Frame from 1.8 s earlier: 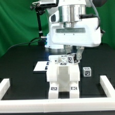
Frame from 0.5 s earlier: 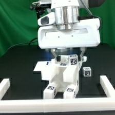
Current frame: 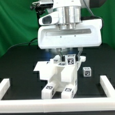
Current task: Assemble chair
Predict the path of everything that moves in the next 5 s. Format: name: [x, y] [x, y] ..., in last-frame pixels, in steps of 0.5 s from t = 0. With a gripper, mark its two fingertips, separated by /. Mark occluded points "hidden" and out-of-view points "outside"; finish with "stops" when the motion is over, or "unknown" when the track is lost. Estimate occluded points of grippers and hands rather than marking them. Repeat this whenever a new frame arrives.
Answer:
white chair assembly: [61, 76] [60, 76] [61, 76] [62, 76] [62, 76] [62, 76] [62, 76] [62, 76] [63, 76] [63, 76] [64, 76]
white cube nut with tags: [71, 60] [70, 60] [70, 60] [70, 61] [71, 61] [71, 61] [71, 61] [71, 61] [70, 62] [70, 62] [69, 62]
gripper: [63, 61]/[78, 61] [66, 61]/[74, 61] [67, 61]/[74, 61] [69, 61]/[72, 63] [68, 61]/[74, 63] [65, 61]/[82, 62] [61, 64]/[81, 63] [64, 64]/[76, 63] [67, 63]/[74, 64] [67, 63]/[73, 65] [70, 64]/[72, 65]

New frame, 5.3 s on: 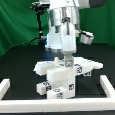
white chair assembly: [65, 76] [62, 77] [60, 77] [60, 77] [60, 77] [60, 77] [60, 77] [60, 77] [59, 77] stops
white cube nut with tags: [69, 62] [62, 64] [58, 65] [58, 65] [58, 65] [57, 64] [57, 64] [57, 64] [54, 65] stops
gripper: [68, 63]/[69, 65] [58, 65]/[57, 66] [54, 64]/[60, 67] [50, 63]/[68, 64] [50, 65]/[65, 65] [54, 64]/[62, 65] [55, 64]/[61, 66] [57, 64]/[59, 66] [55, 64]/[55, 67] [56, 62]/[56, 67] [62, 51]/[63, 55]

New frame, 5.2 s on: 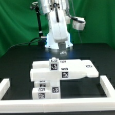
gripper: [62, 51]/[63, 55] [72, 44]/[78, 47] [71, 43]/[83, 44] [72, 47]/[87, 47] [73, 48]/[91, 47] [80, 56]/[95, 56] [80, 61]/[96, 62] [81, 70]/[96, 71] [85, 71]/[92, 71] [85, 71]/[92, 71] [75, 47]/[82, 47]

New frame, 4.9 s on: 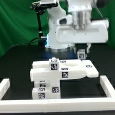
white cube nut with tags: [82, 54] [72, 46] [61, 43] [53, 43] [51, 50] [53, 52] [53, 53] [53, 54] [53, 55] [52, 55] [52, 56]
gripper: [78, 53]/[85, 53] [64, 42]/[72, 41] [60, 41]/[67, 41] [48, 42]/[56, 42] [47, 48]/[55, 48] [50, 51]/[58, 51] [50, 52]/[58, 52] [49, 53]/[57, 53] [49, 54]/[57, 54] [44, 54]/[61, 54] [43, 53]/[62, 53]

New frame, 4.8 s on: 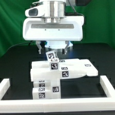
white chair assembly: [59, 76] [59, 76] [59, 77] [59, 77] [59, 77] [59, 77] [59, 77] [62, 77] [63, 77] [62, 78] [59, 78]
white cube nut with tags: [54, 65] [54, 65] [54, 65] [54, 65] [54, 65] [54, 66] [54, 66] [60, 65] [63, 65] [61, 65] [58, 66]
white cube nut with tags: [52, 56] [52, 56] [52, 56] [53, 56] [53, 56] [53, 56] [53, 56] [56, 56] [56, 56] [53, 57] [50, 58]
gripper: [43, 54]/[62, 54] [42, 55]/[60, 54] [47, 55]/[55, 54] [48, 54]/[55, 55] [50, 54]/[54, 56] [46, 54]/[57, 55] [42, 55]/[60, 55] [48, 56]/[66, 55] [54, 55]/[61, 56] [49, 56]/[55, 57] [49, 57]/[53, 58]

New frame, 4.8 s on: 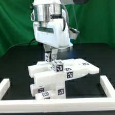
white chair assembly: [59, 78] [59, 78] [59, 78] [59, 78] [59, 78] [59, 79] [58, 79] [58, 79] [58, 79] [58, 79] [57, 80]
white cube nut with tags: [58, 66] [58, 66] [58, 66] [58, 66] [58, 67] [57, 67] [57, 67] [57, 67] [56, 67] [56, 67] [54, 68]
white cube nut with tags: [50, 58] [50, 58] [50, 58] [50, 58] [49, 58] [49, 58] [50, 58] [50, 58] [50, 59] [49, 59] [48, 59]
gripper: [49, 57]/[53, 58] [46, 56]/[55, 59] [40, 57]/[58, 58] [40, 58]/[59, 58] [46, 58]/[54, 58] [48, 58]/[53, 59] [47, 58]/[55, 60] [40, 57]/[58, 58] [39, 57]/[57, 55] [44, 57]/[53, 56] [44, 57]/[52, 57]

